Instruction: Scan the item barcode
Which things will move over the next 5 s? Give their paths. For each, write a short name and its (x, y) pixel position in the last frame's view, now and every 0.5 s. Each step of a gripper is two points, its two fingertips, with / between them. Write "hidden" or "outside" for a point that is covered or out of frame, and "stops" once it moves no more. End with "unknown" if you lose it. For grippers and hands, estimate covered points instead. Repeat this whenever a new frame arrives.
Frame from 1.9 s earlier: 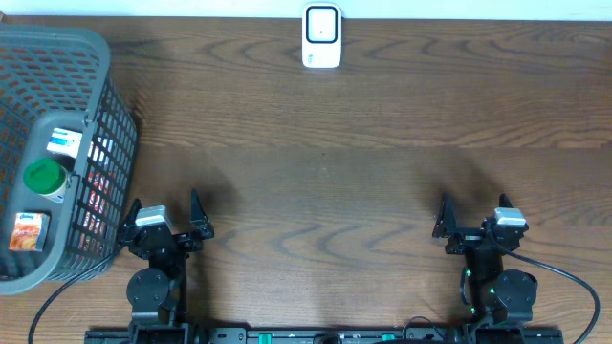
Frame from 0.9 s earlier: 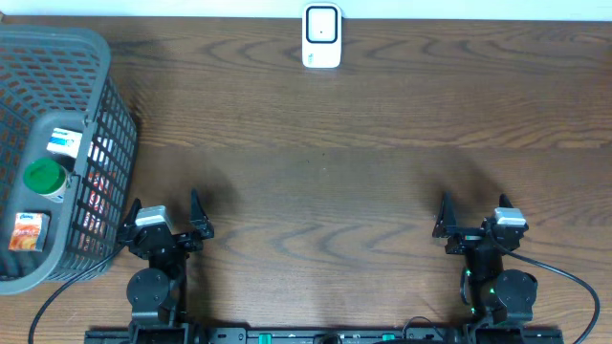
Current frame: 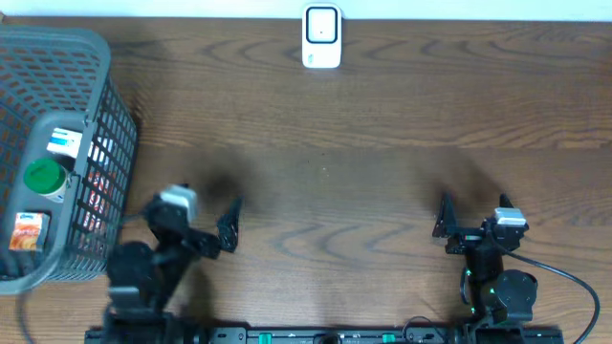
robot's left gripper: (189, 185)/(237, 198) (137, 136)/(202, 140) (4, 145)/(69, 103) outside outside/(1, 142) (5, 197)/(25, 149) (33, 191)/(55, 148) (38, 198)/(60, 157) (46, 197)/(63, 165) (46, 198)/(63, 168) (21, 184)/(37, 154)

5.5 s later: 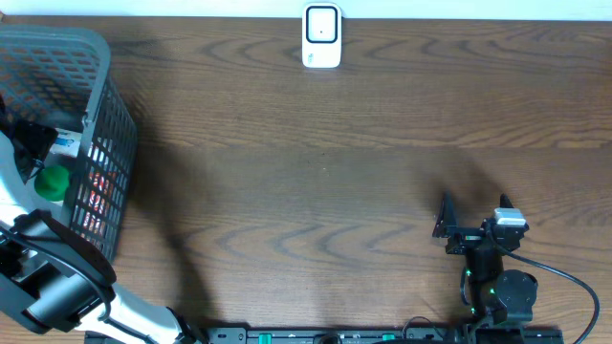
white jar with green lid: (54, 184) (54, 184) hidden hidden (36, 168) (155, 126) (261, 153) (304, 188) (325, 192) (328, 185) hidden
robot's left gripper: (20, 195)/(43, 150) (46, 214)/(68, 172) (55, 208)/(74, 167) (59, 204)/(72, 176) (16, 182)/(30, 146) (138, 131)/(162, 107) (251, 146)/(281, 148) (313, 192)/(333, 213) (325, 176)/(343, 198) (322, 172)/(344, 201) (317, 152)/(346, 192)

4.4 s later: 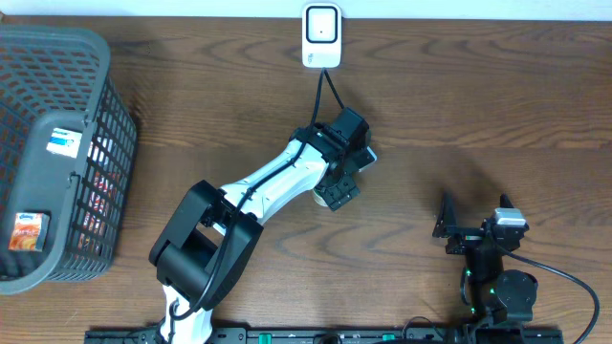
robot's left gripper: (324, 173)/(344, 199) (320, 160)/(346, 197) (161, 122)/(226, 139) (4, 161)/(56, 117) (11, 176)/(44, 130) (44, 193)/(81, 157) (64, 211)/(102, 182) (67, 217)/(106, 188) (69, 231)/(107, 200) (70, 238)/(99, 200) (79, 228)/(92, 210)

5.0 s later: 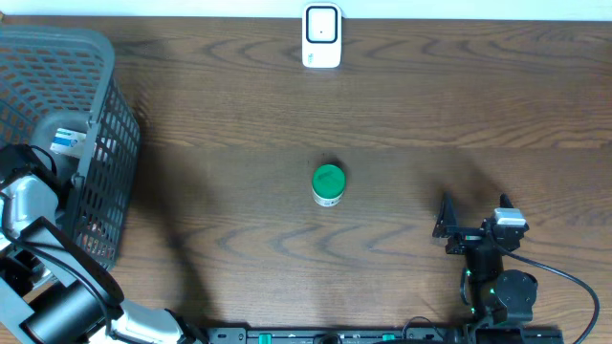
red candy bar: (88, 216) (80, 214) (77, 211) (76, 210) (78, 208) (78, 209) (24, 195) (80, 150) (196, 184) (246, 190) (289, 198)
robot's left gripper: (79, 228)/(92, 210) (60, 215)/(72, 200) outside (41, 218)/(74, 180) (65, 226)/(94, 192) (78, 214)/(86, 204) (2, 179)/(11, 168) (86, 154)/(95, 147) (200, 185)/(208, 182) (256, 183)/(262, 180) (289, 198)/(295, 195)

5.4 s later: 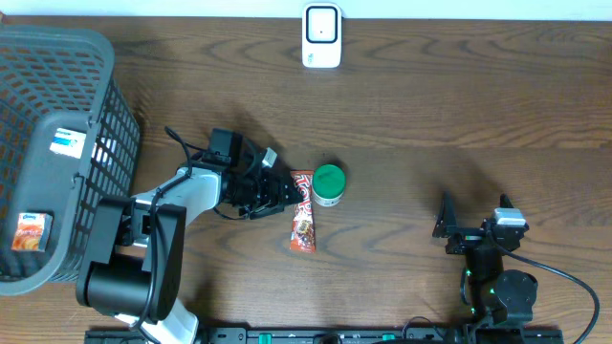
robot's left gripper: (284, 207)/(303, 199) (242, 176)/(280, 172) (39, 135)/(98, 98) outside outside (25, 250)/(42, 207) (26, 246)/(41, 204) (25, 268)/(34, 225) (26, 265)/(33, 220) (33, 252)/(37, 223) (30, 189)/(36, 158)

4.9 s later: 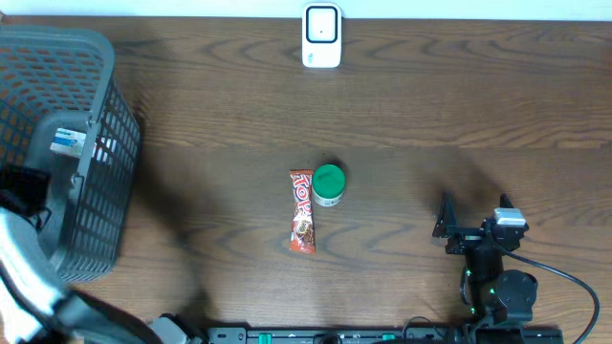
small orange packet: hidden (128, 129) (254, 184) (275, 214) (270, 230) (270, 229) hidden hidden hidden (262, 234) (262, 234)
robot's left gripper: (32, 208)/(38, 177) (140, 137)/(158, 122) (236, 194)/(264, 190) (270, 213)/(297, 224) (239, 215)/(272, 233) (257, 205)/(259, 205) (277, 249)/(278, 249) (294, 250)/(295, 250) (290, 248)/(291, 248) (240, 260)/(241, 259) (253, 256)/(254, 255)

